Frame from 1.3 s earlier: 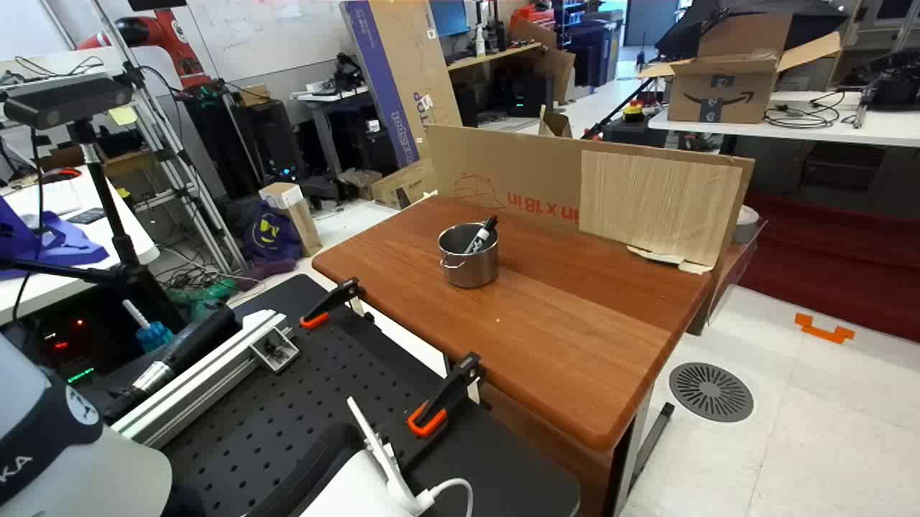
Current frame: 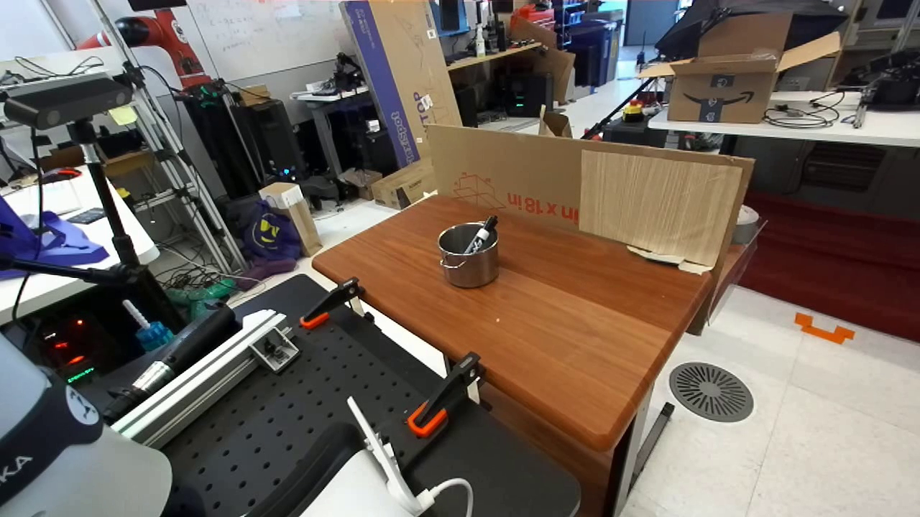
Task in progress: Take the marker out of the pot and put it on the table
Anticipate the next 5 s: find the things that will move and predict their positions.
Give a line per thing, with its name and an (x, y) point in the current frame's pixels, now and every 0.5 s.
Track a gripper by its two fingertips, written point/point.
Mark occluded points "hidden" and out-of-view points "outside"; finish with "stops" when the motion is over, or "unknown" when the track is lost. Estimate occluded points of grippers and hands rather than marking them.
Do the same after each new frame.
black and white Expo marker: (477, 241) (477, 241) (477, 241) (477, 241) (477, 241) (478, 241) (491, 238) (511, 236) (531, 233) (552, 240) (572, 264)
gripper: (504, 11)/(454, 29) (502, 109)/(461, 105) (502, 169)/(465, 157) (503, 207)/(468, 192) (498, 230)/(472, 217) (496, 226)/(488, 222) (512, 218)/(505, 215) (519, 190)/(512, 187) (549, 178)/(541, 175) (578, 213)/(570, 210) (603, 245)/(594, 240)

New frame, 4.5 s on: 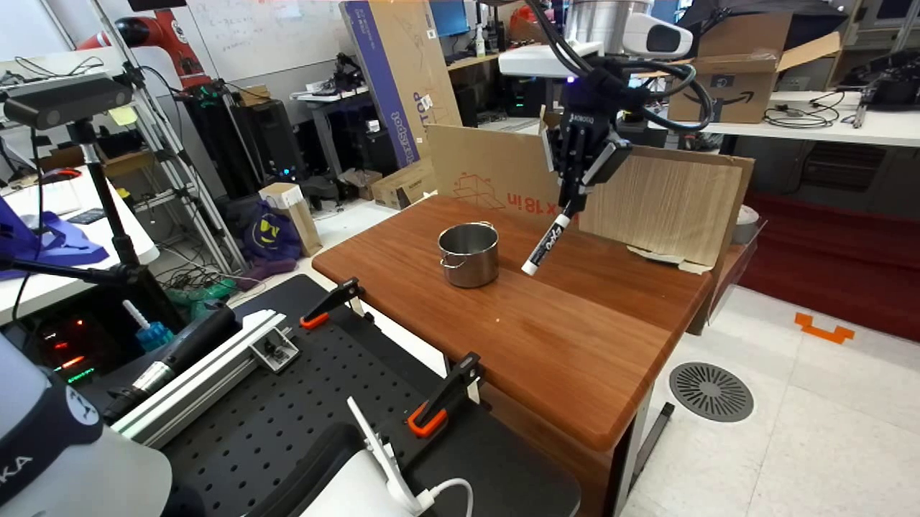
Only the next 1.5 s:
black and white Expo marker: (551, 238) (572, 264) (574, 276) (570, 278)
gripper: (577, 211)/(568, 207) (602, 243)/(593, 239) (604, 265)/(596, 260) (601, 271)/(592, 266)

